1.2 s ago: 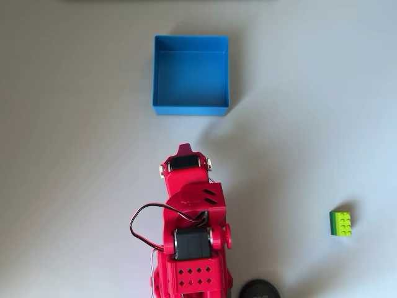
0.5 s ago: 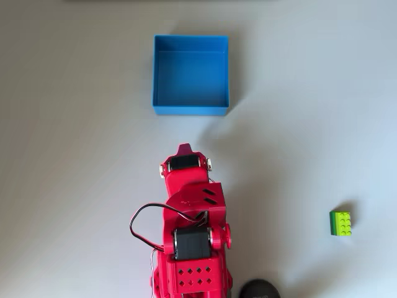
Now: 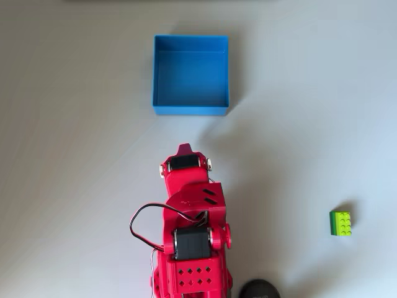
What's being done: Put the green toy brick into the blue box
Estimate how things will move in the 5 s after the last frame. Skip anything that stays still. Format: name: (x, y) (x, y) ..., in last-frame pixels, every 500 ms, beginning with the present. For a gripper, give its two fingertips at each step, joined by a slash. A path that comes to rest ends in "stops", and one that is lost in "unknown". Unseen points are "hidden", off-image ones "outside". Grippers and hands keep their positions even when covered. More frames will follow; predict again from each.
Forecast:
red robot gripper: (184, 145)/(185, 148) (184, 145)/(185, 148) (184, 145)/(185, 148) (186, 144)/(186, 147) (198, 144)/(198, 148) (237, 155)/(235, 159) (290, 176)/(287, 180) (329, 206)/(313, 216) (348, 221)/(324, 230) (349, 222)/(325, 229) (344, 221)/(324, 228)

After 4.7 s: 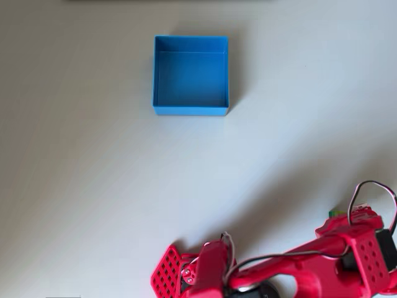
green toy brick: (341, 223) (333, 223) hidden hidden hidden hidden hidden hidden hidden (185, 61) (185, 61)
red robot gripper: (348, 222)/(326, 228) (342, 221)/(323, 228) (322, 169)/(307, 180) (302, 117)/(292, 131) (270, 81)/(264, 98) (221, 70)/(220, 87) (191, 65)/(193, 84) (188, 57)/(190, 84) (187, 53)/(190, 82) (183, 81)/(186, 101) (181, 138)/(183, 145)

